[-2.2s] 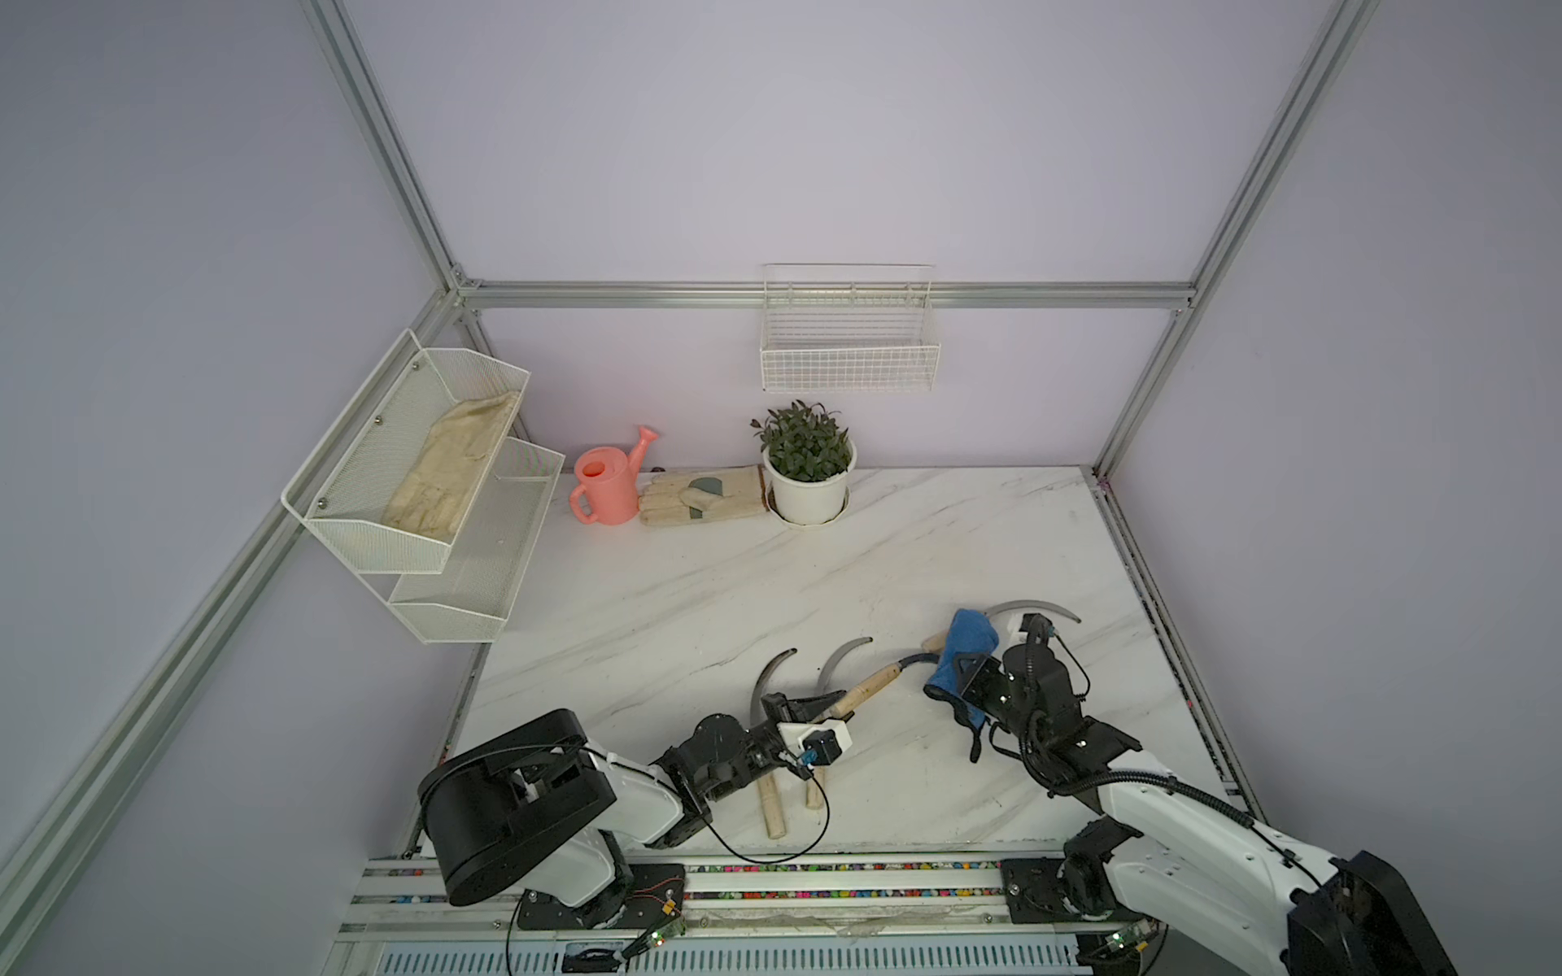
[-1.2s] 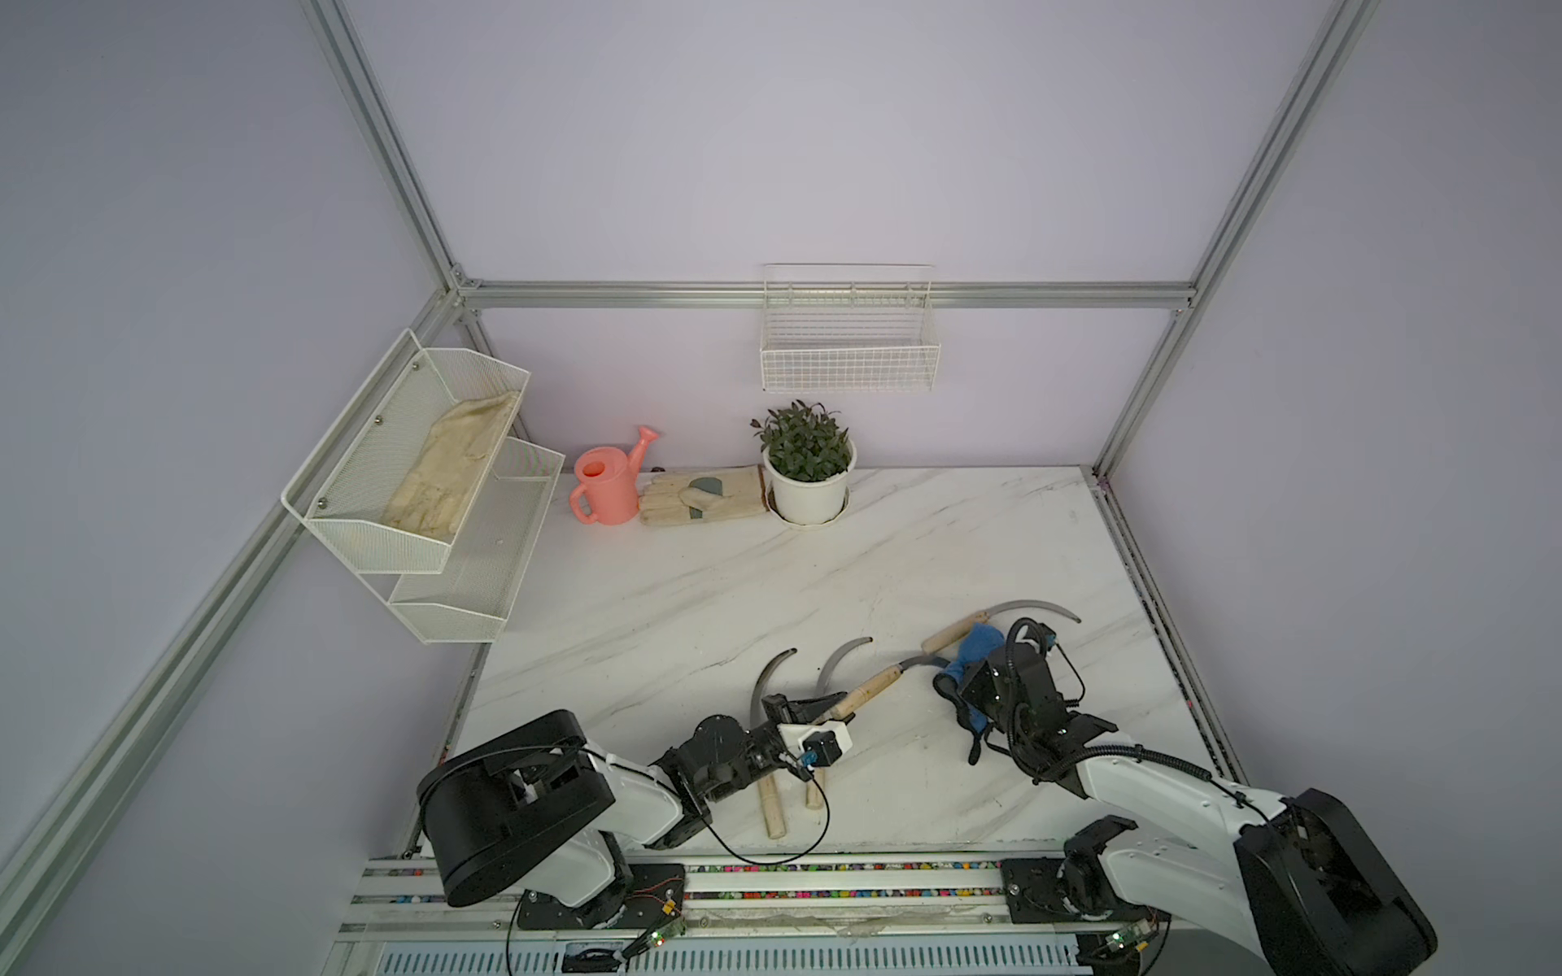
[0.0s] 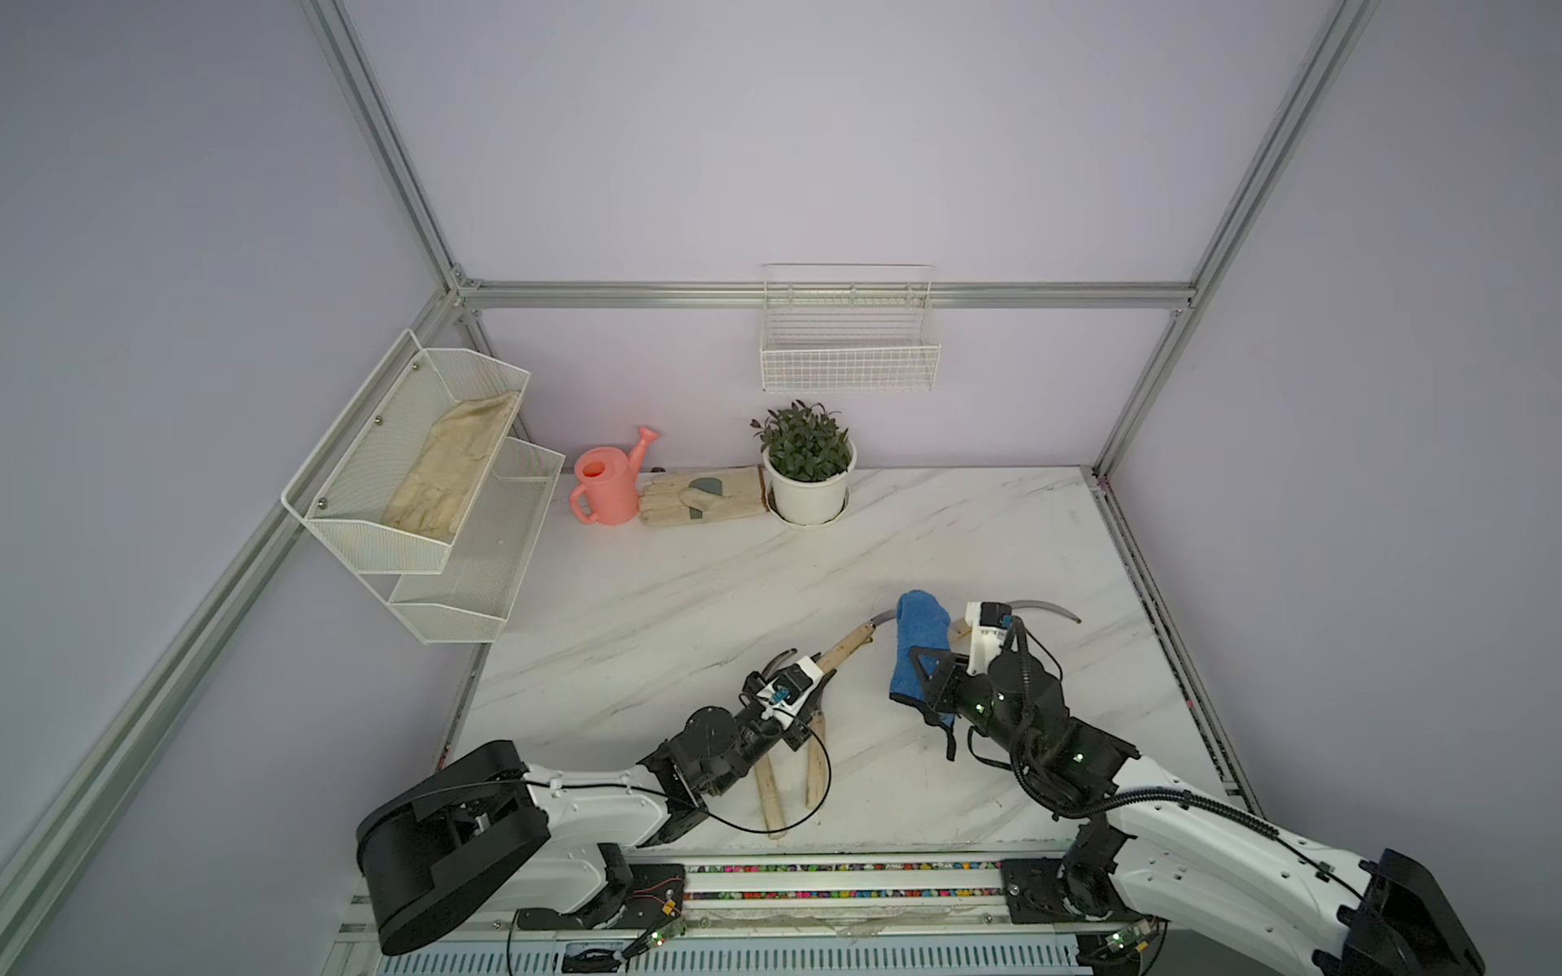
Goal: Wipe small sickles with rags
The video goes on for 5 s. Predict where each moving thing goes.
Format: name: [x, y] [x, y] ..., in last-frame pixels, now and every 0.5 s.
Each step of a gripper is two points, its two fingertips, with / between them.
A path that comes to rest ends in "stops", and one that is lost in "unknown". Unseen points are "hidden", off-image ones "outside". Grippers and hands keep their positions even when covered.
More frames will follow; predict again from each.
blue rag: [923, 651] [886, 695] [886, 639] [879, 605] [872, 599] [862, 593] [854, 589] [856, 603] [862, 634] [820, 649] [823, 649]
wooden-handled sickle: [866, 632] [871, 632] [891, 600] [883, 569] [873, 567] [861, 565] [851, 565] [840, 566] [815, 559] stops
robot's left gripper: [823, 659]/[833, 670] [821, 653]/[831, 662] [830, 648]/[841, 657] [836, 639]/[847, 647] [846, 637]/[856, 644] [842, 642]/[852, 648] [843, 650]/[852, 657] [845, 654]/[854, 660] [818, 626]/[827, 634] [820, 618]/[829, 626] [826, 617]/[834, 625]
robot's right gripper: [912, 650]/[921, 652] [878, 692]/[887, 692] [876, 634]/[886, 636] [866, 606]/[877, 606] [870, 598]/[882, 597] [851, 595]/[862, 594] [844, 602]/[855, 600] [845, 605]/[856, 603] [855, 637]/[864, 635] [813, 652]/[820, 648] [813, 655]/[819, 651]

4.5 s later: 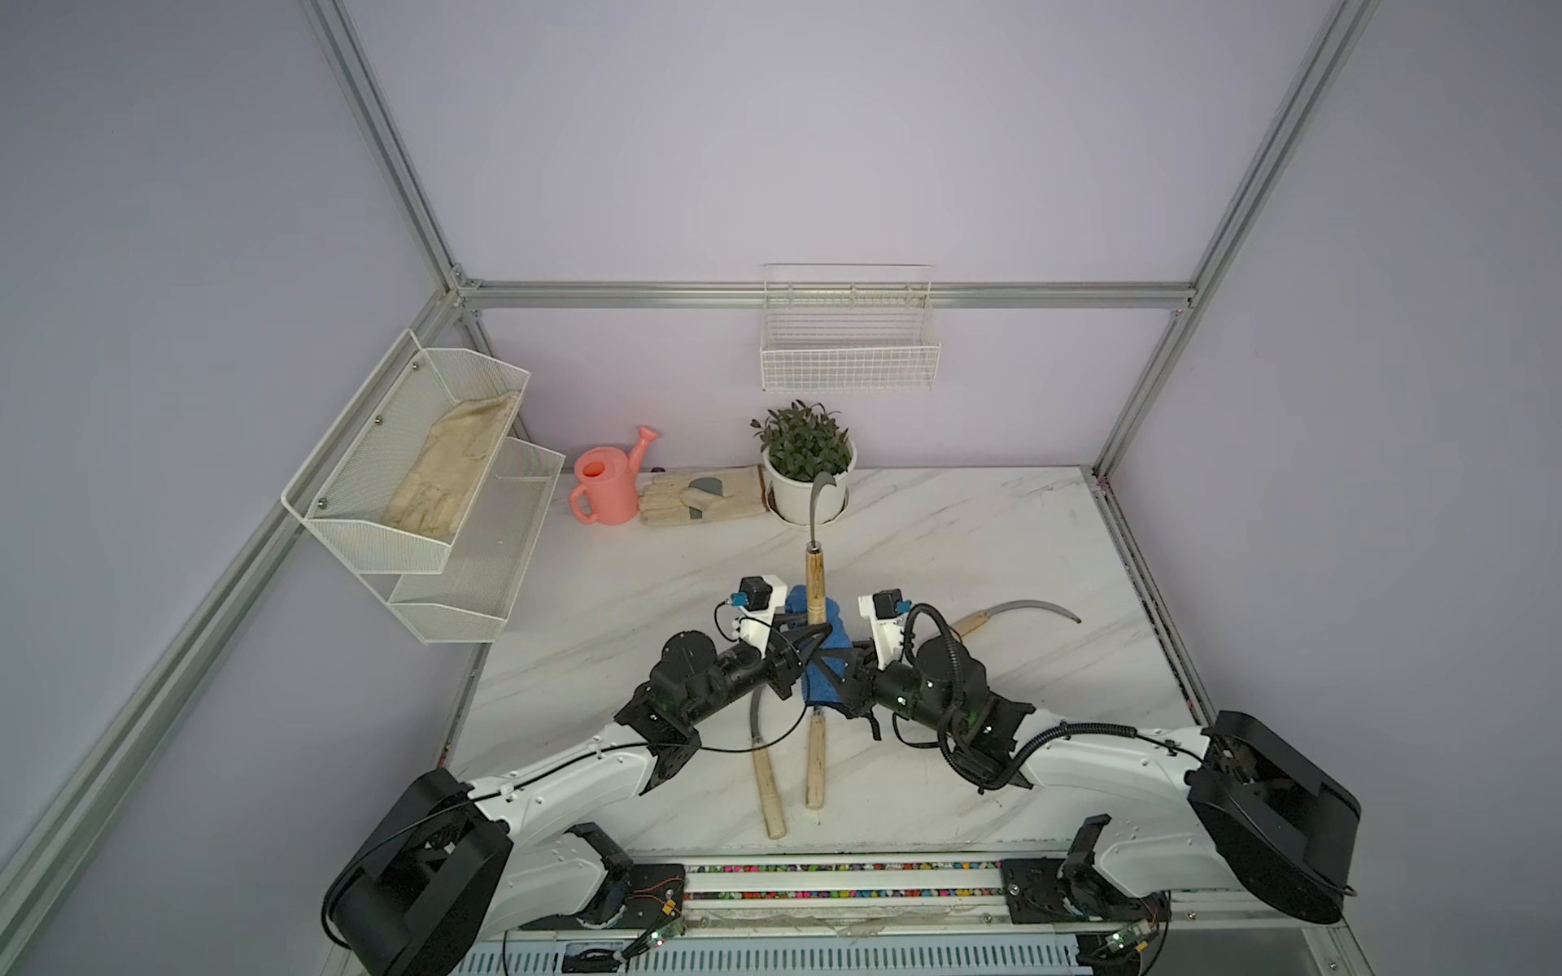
blue rag: [820, 649] [823, 649] [818, 658] [821, 655] [827, 650] [840, 641] [847, 634] [841, 615] [845, 580] [849, 544] [846, 574]
robot's right gripper: [813, 652]/[820, 648] [813, 655]/[819, 651] [816, 659]/[823, 655] [808, 658]/[815, 654] [814, 657]/[821, 653] [852, 622]/[860, 621] [837, 630]/[845, 629] [831, 610]/[838, 608] [834, 561]/[842, 559] [836, 551]/[844, 549] [830, 607]/[838, 604]

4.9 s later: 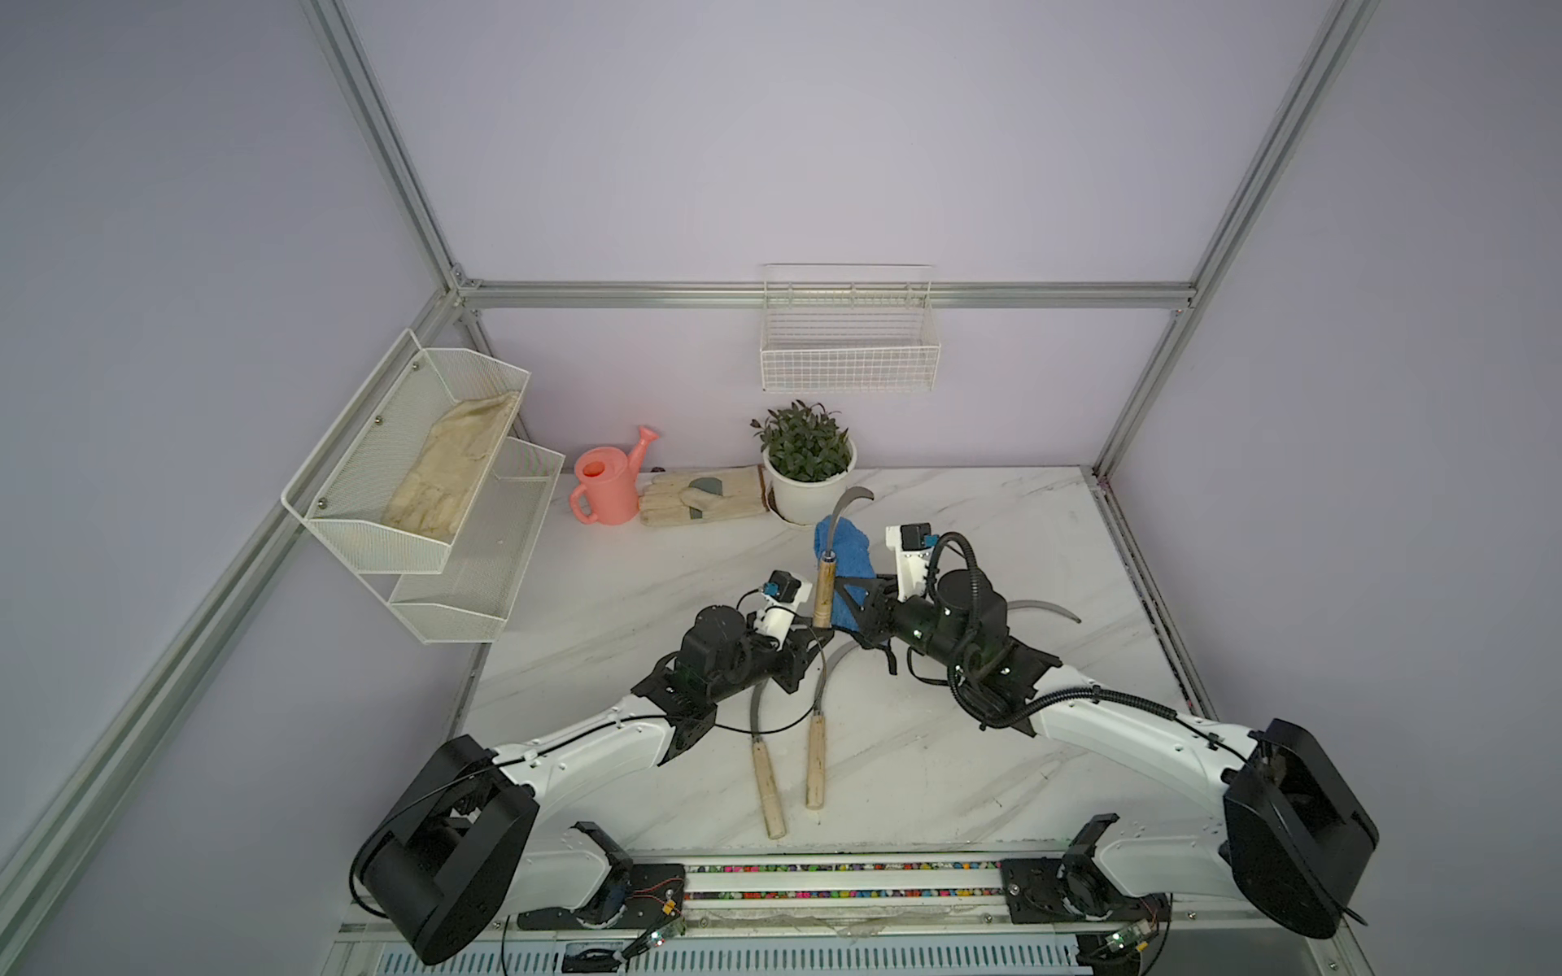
blue rag: [844, 578] [849, 562] [843, 570] [833, 582] [832, 570] [838, 543] [838, 570] [829, 596] [821, 591] [871, 573] [895, 564]
wooden-handled sickle: [830, 559] [825, 548] [820, 547] [815, 546] [813, 537] [815, 540] [813, 542] [813, 538] [801, 528] [824, 536] [843, 548]
robot's left gripper: [823, 625]/[832, 633] [821, 612]/[830, 619] [819, 608]/[828, 615] [804, 616]/[814, 622] [802, 594]/[814, 600] [805, 601]/[816, 607] [795, 614]/[807, 620] [797, 601]/[809, 607] [790, 596]/[802, 601] [808, 600]/[819, 605] [830, 624]/[839, 631]
robot's right gripper: [835, 581]/[843, 579] [831, 588]/[839, 585] [831, 569]/[839, 566] [817, 595]/[826, 593] [814, 571]/[823, 568] [828, 535]/[837, 533] [823, 570]/[831, 569] [824, 593]/[832, 592] [805, 592]/[813, 590] [856, 546]/[864, 545] [868, 576]/[876, 575]

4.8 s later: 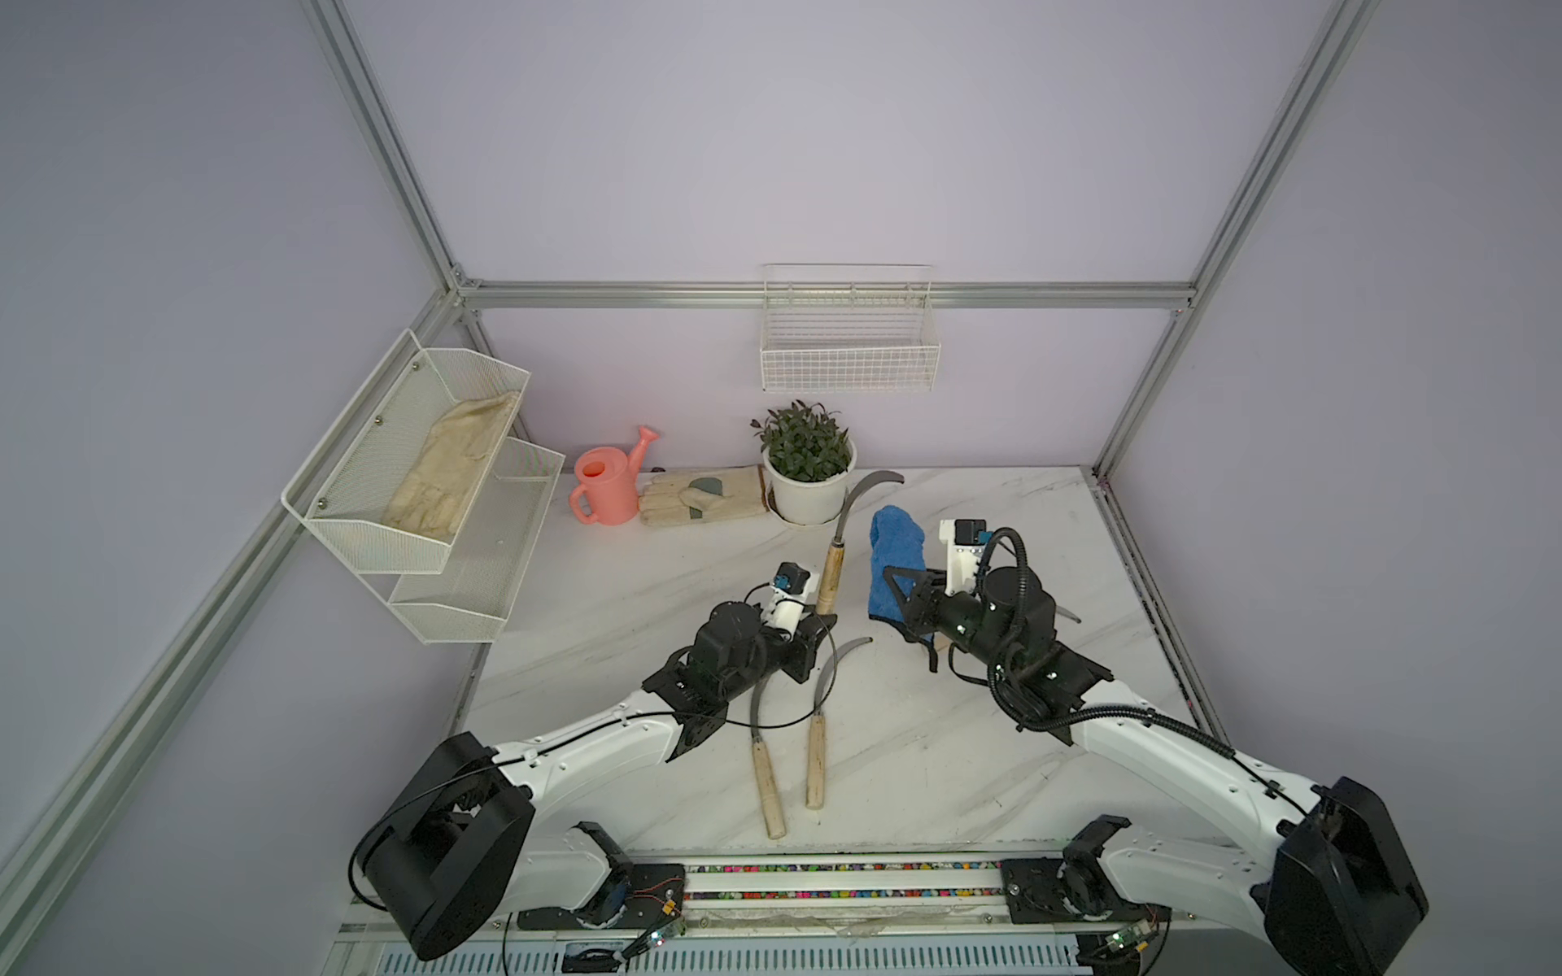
blue rag: [898, 571] [888, 551] [878, 531] [896, 501] [891, 502] [882, 515] [907, 488] [893, 509] [888, 512] [880, 509] [860, 526]
wooden-handled sickle: [840, 544] [848, 555] [857, 566] [862, 566] [862, 567] stops
robot's left gripper: [824, 611]/[834, 618] [836, 639]/[845, 646] stops
robot's right gripper: [885, 570]/[894, 569] [849, 577]/[856, 574] [863, 543]/[868, 541] [890, 500]/[894, 498] [874, 516]/[878, 515] [869, 524]/[872, 523] [903, 489]/[906, 486] [862, 538]/[866, 538] [903, 494]/[907, 491] [868, 520]/[873, 518] [848, 540]/[852, 538]

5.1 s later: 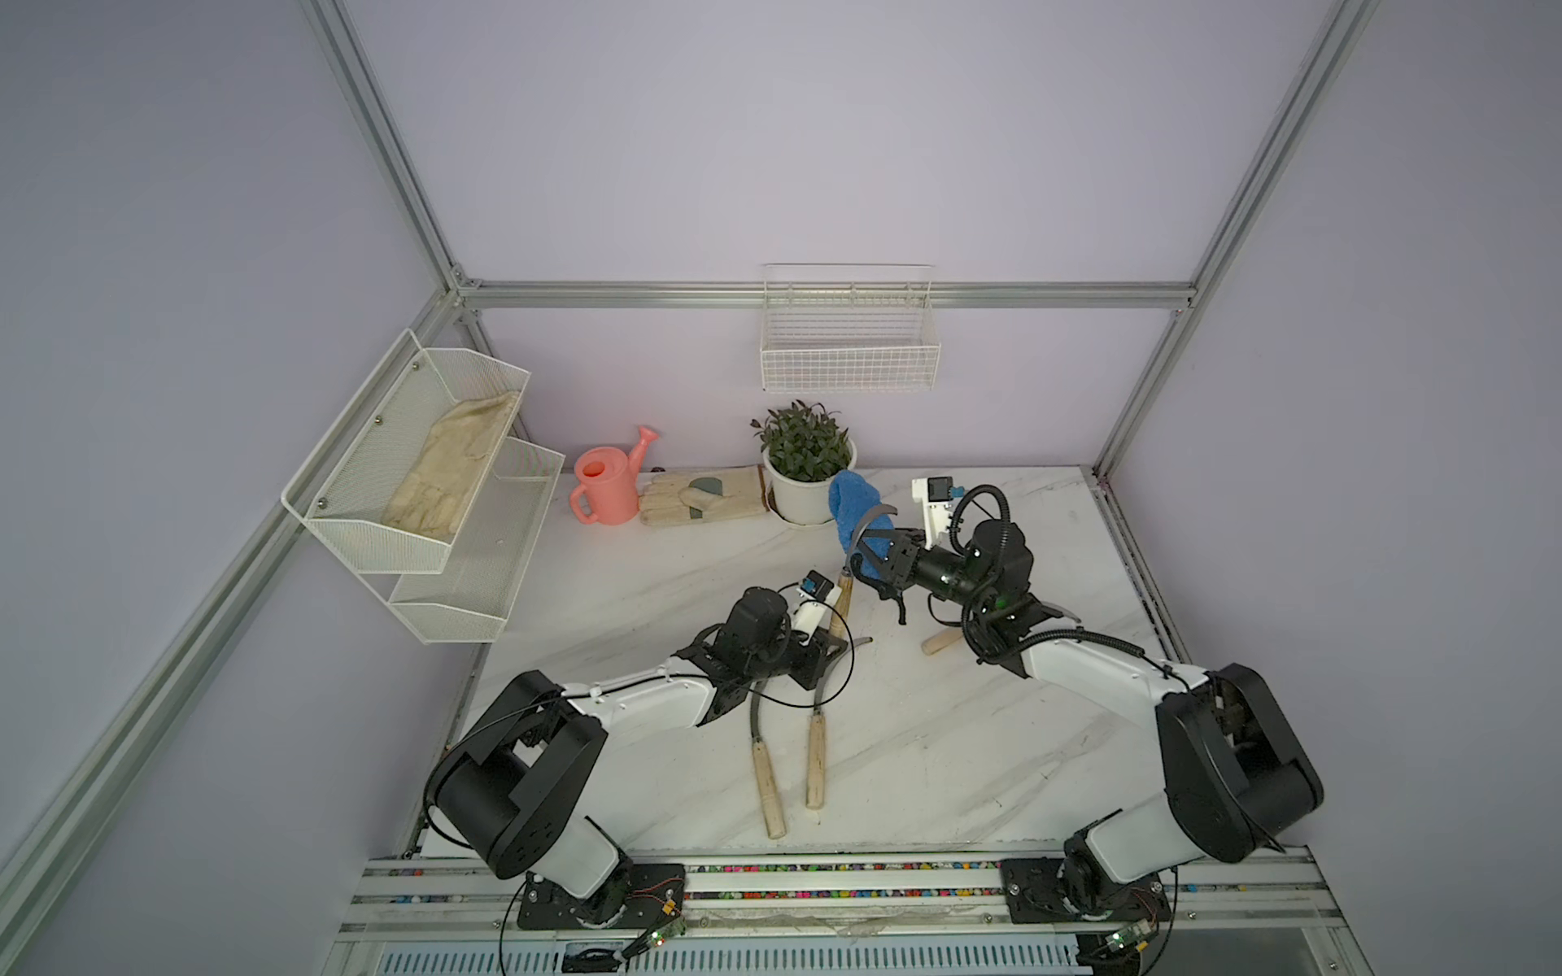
blue rag: [862, 525] [872, 532] [881, 540] [930, 576] [978, 612] [982, 622] stops
wooden-handled sickle: [849, 569] [850, 570] [852, 571] [862, 547] [882, 527] [930, 551] [958, 576] [964, 590] [949, 579] [909, 577] [897, 582]
robot's left gripper: [836, 640]/[844, 647] [837, 638]/[846, 644] [835, 639]/[844, 646] [820, 627]/[830, 633] [844, 599]/[854, 604] [877, 611]/[885, 618] [896, 622]/[904, 630] [904, 623]/[913, 633] [888, 608]/[897, 618] [891, 581]/[901, 590] [861, 577]/[876, 589]
robot's right gripper: [852, 534]/[857, 532] [865, 513]/[870, 510] [857, 553]/[863, 552] [965, 559]/[972, 562] [975, 608]/[981, 612] [973, 617]/[979, 620] [969, 621]/[976, 624] [969, 621]/[975, 624] [985, 617]/[992, 620] stops

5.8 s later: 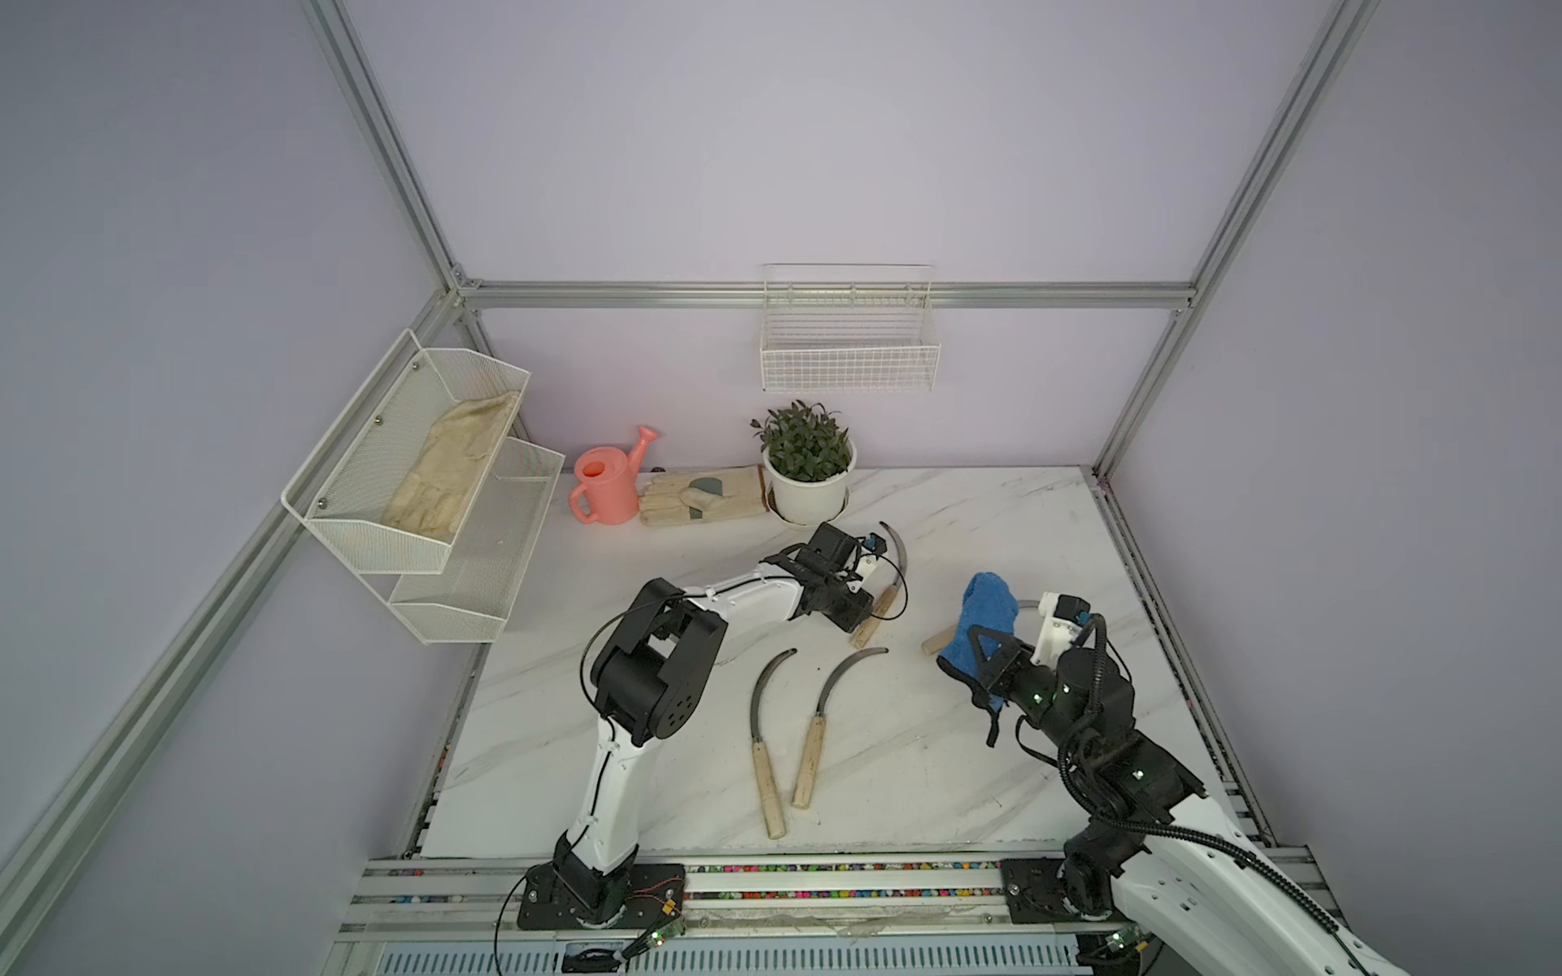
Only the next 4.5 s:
blue rag: [981, 637] [998, 635] [1037, 629] [1040, 627] [1040, 625] [1040, 625] [1040, 625] [1023, 620] [962, 631] [930, 656]
wooden-handled sickle: [820, 722] [820, 722] [820, 722] [820, 722] [823, 720] [825, 717] [830, 720] [832, 698] [864, 696] [893, 715]
robot's left gripper: [856, 602]/[871, 613] [830, 648]/[850, 663] [808, 753]/[828, 765] [791, 788]/[811, 799] [780, 797]/[804, 811] [782, 792]/[805, 806] [788, 788]/[801, 795] [787, 770]/[800, 777] [821, 730]/[831, 741] [876, 713]/[884, 726]
robot's right gripper: [974, 629]/[982, 632] [990, 625]/[999, 629] [1032, 634]/[1042, 640] [1032, 631]/[1043, 637] [1032, 630]/[1042, 635] [1031, 630]/[1041, 635] [1031, 630]/[1041, 635] [1016, 618]/[1027, 623] [929, 627]/[938, 627] [919, 664]/[929, 664]

